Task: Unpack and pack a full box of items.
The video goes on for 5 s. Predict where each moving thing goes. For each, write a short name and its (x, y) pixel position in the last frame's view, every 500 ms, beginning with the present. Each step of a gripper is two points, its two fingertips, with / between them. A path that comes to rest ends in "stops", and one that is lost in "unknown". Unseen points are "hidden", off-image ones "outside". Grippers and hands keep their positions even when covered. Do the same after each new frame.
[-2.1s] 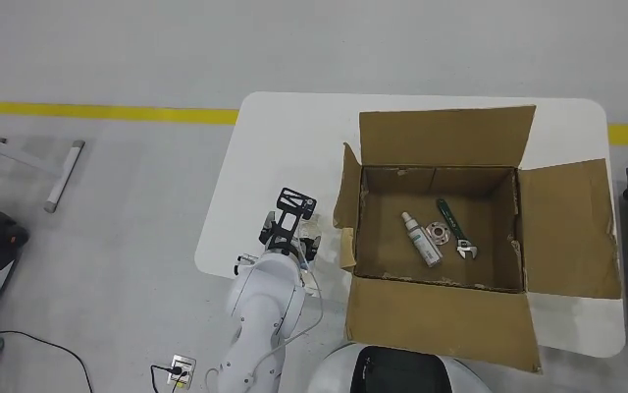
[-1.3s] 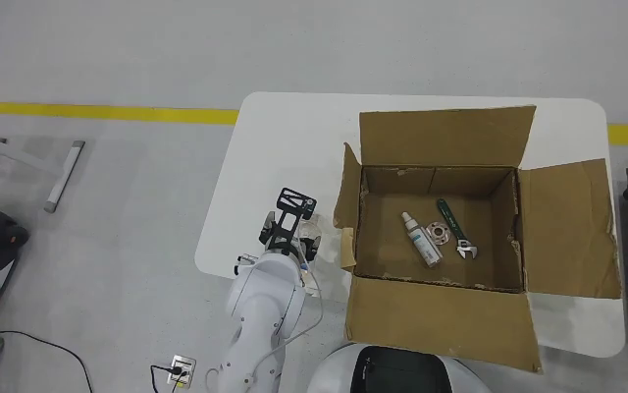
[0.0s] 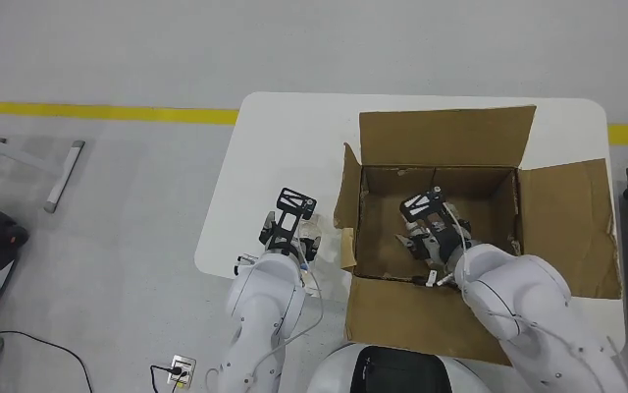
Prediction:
small spray bottle: (423, 241) (422, 242) (417, 244) (410, 247) (395, 250) (394, 253) (394, 253) (394, 253) (390, 251) (383, 251) (380, 251)
robot's right gripper: (394, 242)/(451, 210) (390, 258)/(443, 228) (386, 262)/(434, 233) (385, 261)/(427, 236) (424, 209)/(425, 209) (483, 199)/(483, 199) (393, 239)/(412, 229) (375, 252)/(426, 224) (364, 267)/(416, 240) (359, 266)/(409, 240) (358, 266)/(408, 241)

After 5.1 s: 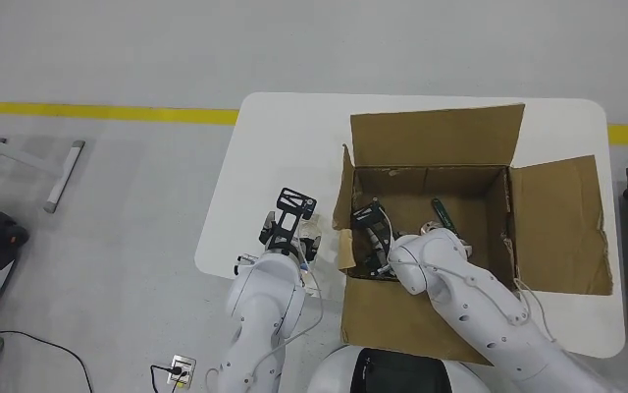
small spray bottle: (380, 251) (387, 249) (404, 235) (428, 216) (547, 195) hidden (613, 293) (564, 296) (552, 299) (537, 298) (529, 298)
robot's right gripper: (358, 266)/(408, 241) (380, 254)/(397, 247) (402, 244)/(412, 241) (417, 217)/(428, 215) (537, 194)/(544, 193) outside (601, 289)/(614, 292) (562, 293)/(580, 297) (551, 277)/(623, 296) outside (533, 173)/(534, 173)

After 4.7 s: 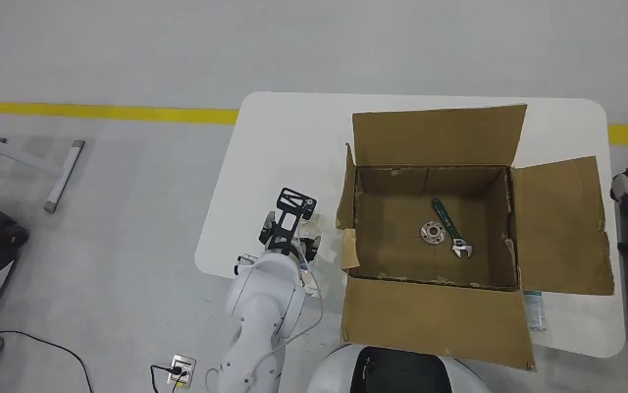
robot's right gripper: (612, 176)/(613, 176) (487, 190)/(487, 190) (457, 221)/(458, 221) (444, 222)/(472, 213) (440, 224)/(471, 214) (438, 228)/(463, 219) (428, 232)/(450, 223) (439, 227)/(468, 216) (434, 232)/(460, 222) (434, 227)/(462, 216) (428, 230)/(456, 221)

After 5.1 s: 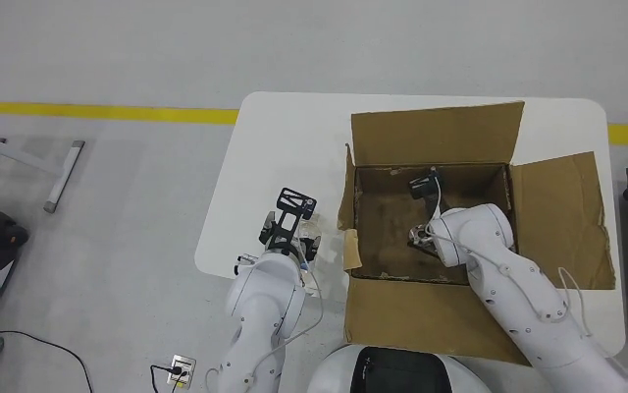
green-handled adjustable wrench: (441, 228) (439, 228) (438, 228) (438, 228) (443, 223) (459, 201) (551, 159) hidden hidden hidden (583, 308)
robot's right gripper: (429, 229)/(457, 220) (430, 229)/(457, 223) (428, 231)/(454, 225) (433, 230)/(447, 226) (440, 225)/(442, 225) (448, 204)/(451, 204) (548, 157)/(550, 157) outside outside (599, 296)/(602, 296) (579, 303)/(589, 304)

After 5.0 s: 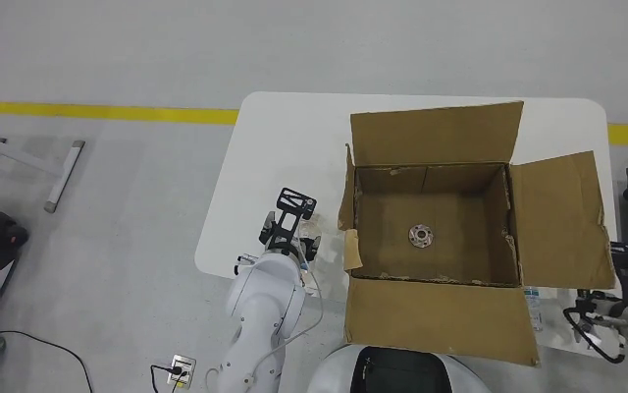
green-handled adjustable wrench: (583, 308) (570, 312) (571, 312) (571, 312) hidden (571, 312) stops
round metal flange: (421, 236) (421, 236) (421, 236) (421, 236) (421, 236) (421, 236) (421, 236) hidden hidden (423, 224) (503, 186)
robot's right gripper: (579, 303)/(589, 304) (568, 293)/(596, 300) outside (561, 160)/(561, 160) (450, 231)/(450, 231) (420, 241)/(447, 231) (412, 239)/(440, 228) (412, 238)/(436, 228) (422, 234)/(427, 232) (423, 223)/(428, 222) (481, 176)/(488, 174)

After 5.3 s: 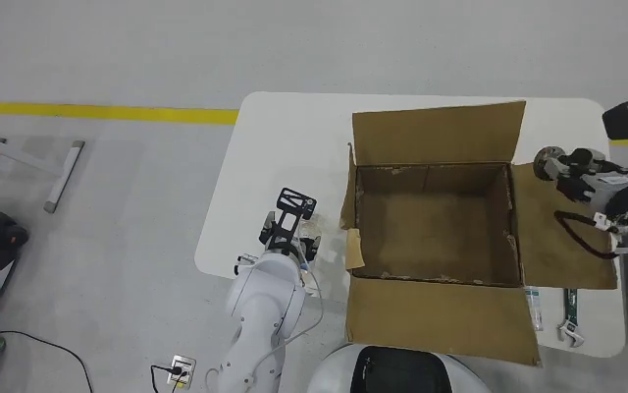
round metal flange: (551, 163) hidden hidden (597, 300) stops
robot's right gripper: (552, 163)/(559, 162) outside outside (608, 296)/(616, 299) (606, 301)/(614, 304) (597, 300)/(611, 304) (587, 289)/(620, 301) outside outside outside (568, 225)/(591, 243)

